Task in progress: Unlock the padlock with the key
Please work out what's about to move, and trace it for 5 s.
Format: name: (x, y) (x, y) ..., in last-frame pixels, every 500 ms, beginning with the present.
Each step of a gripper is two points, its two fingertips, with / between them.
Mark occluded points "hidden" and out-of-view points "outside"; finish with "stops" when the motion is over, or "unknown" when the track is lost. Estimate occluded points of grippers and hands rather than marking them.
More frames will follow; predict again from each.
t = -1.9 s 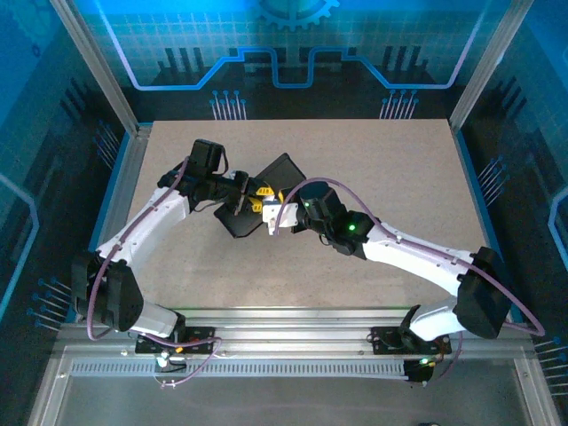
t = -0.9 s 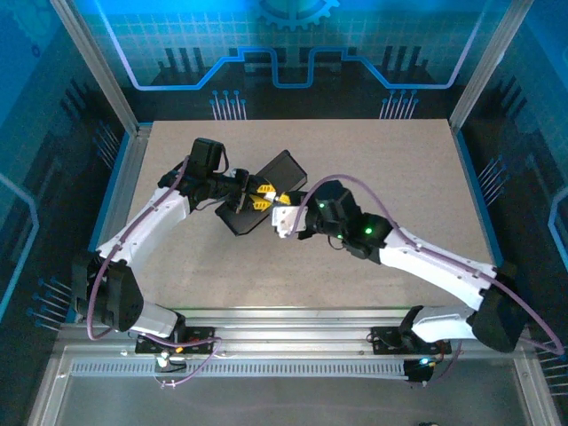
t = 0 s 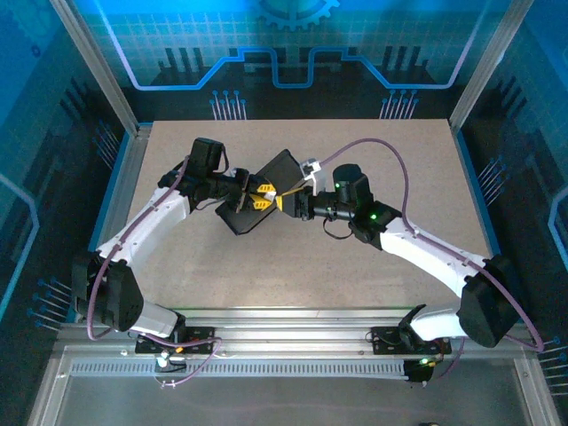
black tin box with Starry Night lid: (262, 193) (262, 193) (263, 189) (264, 185) (287, 165) (288, 166) (289, 166) (277, 182) (268, 193) (266, 198) (265, 201)
small silver padlock: (267, 195) (267, 195) (267, 194) (267, 193) (278, 191) (280, 191) (283, 191) (276, 195) (272, 199) stops
silver keys on a ring: (279, 200) (279, 200) (278, 199) (278, 198) (284, 200) (288, 203) (291, 206) (286, 205) (283, 207) stops
robot's left gripper: (271, 199)/(273, 191) (271, 199)/(273, 191) (270, 198)/(272, 190) (270, 196)/(273, 189) (278, 193)/(281, 188) (287, 196)/(290, 193) (283, 194)/(287, 191) (279, 195)/(282, 190) (275, 204)/(278, 197) (273, 210)/(277, 202) (274, 210)/(278, 203)
robot's right gripper: (278, 199)/(284, 197) (278, 200)/(283, 198) (279, 198)/(279, 198) (280, 198)/(280, 198) (287, 197)/(287, 197) (290, 194)/(290, 194) (311, 194)/(312, 198) (303, 213)/(317, 198) (291, 219)/(294, 205) (287, 212)/(287, 200) (288, 215)/(288, 204)

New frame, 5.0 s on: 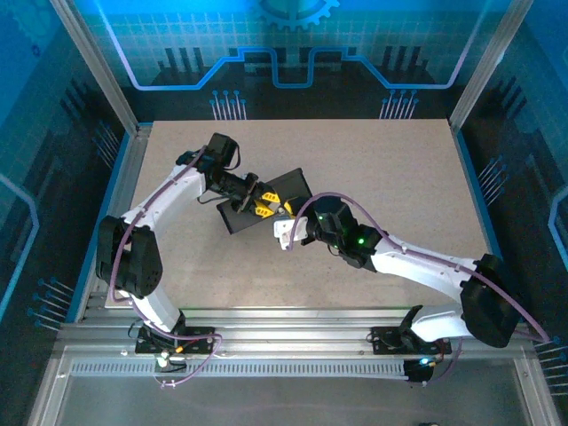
small silver padlock: (271, 203) (270, 203) (269, 201) (268, 200) (267, 200) (267, 200) (265, 200) (264, 200) stops
silver keys on a ring: (281, 210) (281, 210) (279, 208) (278, 207) (277, 207) (276, 207) (275, 208) (274, 208) (271, 211) (270, 210) (267, 206)
robot's left gripper: (274, 210)/(278, 203) (274, 209)/(278, 202) (273, 208)/(277, 201) (271, 207)/(275, 200) (271, 206)/(275, 199) (271, 206)/(275, 199) (271, 205)/(274, 198) (270, 205)/(273, 197) (267, 206)/(270, 199) (266, 204)/(270, 197) (265, 206)/(272, 193)
robot's right gripper: (288, 215)/(288, 204) (284, 211)/(283, 203) (282, 209)/(282, 203) (280, 206)/(279, 204) (280, 206)/(280, 205) (280, 206)/(280, 206) (279, 207)/(280, 205) (278, 206)/(278, 205) (273, 209)/(274, 209) (272, 207)/(272, 207) (267, 202)/(267, 202)

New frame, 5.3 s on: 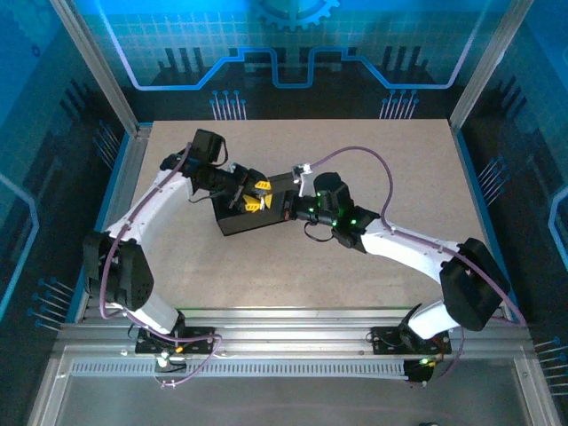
black tin box with Starry Night lid: (257, 203) (259, 204) (263, 206) (263, 206) (263, 206) (265, 205) (276, 201) (278, 199) stops
small silver padlock: (261, 193) (266, 191) (269, 193) (269, 193) (269, 193) (272, 191) (282, 187) (278, 188) stops
silver keys on a ring: (264, 203) (273, 201) (280, 206) (280, 209) (280, 208) (283, 205) (294, 199) (288, 198) stops
robot's left gripper: (263, 203)/(270, 189) (252, 195)/(259, 179) (225, 176)/(238, 165) (221, 182)/(235, 173) (221, 184)/(235, 176) (223, 187)/(236, 180) (233, 199)/(246, 192) (251, 209)/(264, 204) (252, 206)/(264, 200) (247, 177)/(259, 168) (239, 173)/(251, 164)
robot's right gripper: (268, 199)/(268, 199) (279, 198)/(279, 198) (283, 200)/(291, 199) (271, 187)/(282, 178) (273, 206)/(283, 195) (273, 200)/(278, 195) (286, 188)/(291, 187) (287, 181)/(290, 182) (281, 184)/(285, 184) (282, 185)/(286, 185) (266, 189)/(280, 181)

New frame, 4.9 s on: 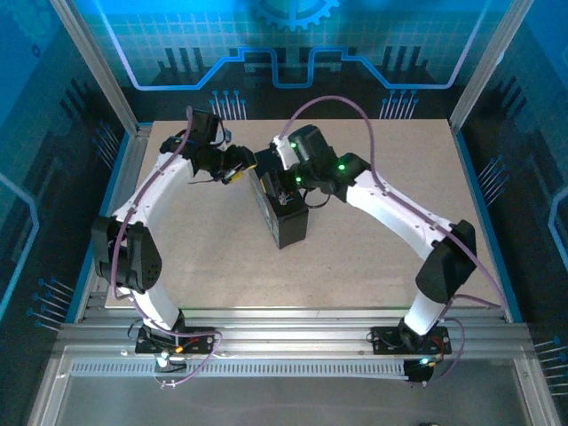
small silver padlock: (277, 188) (277, 188) (280, 186) (281, 182) (279, 178) (279, 175) (299, 176) (346, 182) (371, 216) stops
silver keys on a ring: (283, 198) (283, 198) (285, 196) (286, 193) (284, 188) (284, 185) (285, 184) hidden hidden (374, 231) (374, 231)
robot's left gripper: (242, 174)/(254, 165) (237, 173)/(249, 165) (237, 173)/(249, 165) (237, 174)/(249, 165) (246, 168)/(258, 160) (251, 166)/(262, 158) (248, 164)/(261, 155) (239, 165)/(253, 157) (231, 166)/(245, 158) (225, 172)/(239, 163) (224, 182)/(238, 174)
robot's right gripper: (266, 183)/(279, 176) (274, 193)/(286, 185) (278, 190)/(284, 186) (282, 184)/(287, 184) (279, 182)/(284, 182) (281, 179)/(286, 178) (289, 169)/(294, 169) (345, 185)/(350, 186) (362, 215)/(373, 220) (345, 190)/(373, 195) (285, 182)/(315, 176)

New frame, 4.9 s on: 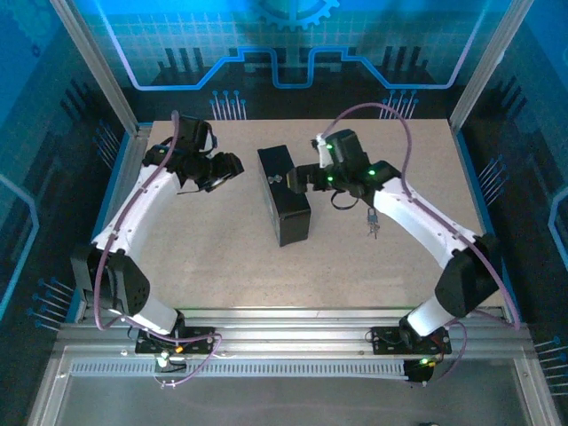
black tin box with Starry Night lid: (283, 195) (283, 196) (282, 196) (290, 191) (295, 190) (296, 192) stops
robot's left gripper: (224, 180)/(239, 172) (222, 184)/(237, 175) (222, 185)/(237, 176) (223, 186)/(237, 177) (252, 191)/(268, 184) (254, 194)/(270, 188) (258, 196)/(273, 190) (254, 196)/(271, 190) (195, 192)/(227, 193) (187, 202)/(217, 203) (186, 198)/(216, 199)
robot's right gripper: (294, 178)/(323, 174) (272, 195)/(301, 186) (271, 201)/(299, 192) (287, 191)/(308, 191) (307, 191)/(319, 199) (311, 195)/(321, 206) (317, 198)/(331, 210) (327, 190)/(346, 198) (375, 202)/(405, 204) (375, 202)/(404, 202) (364, 200)/(393, 195)

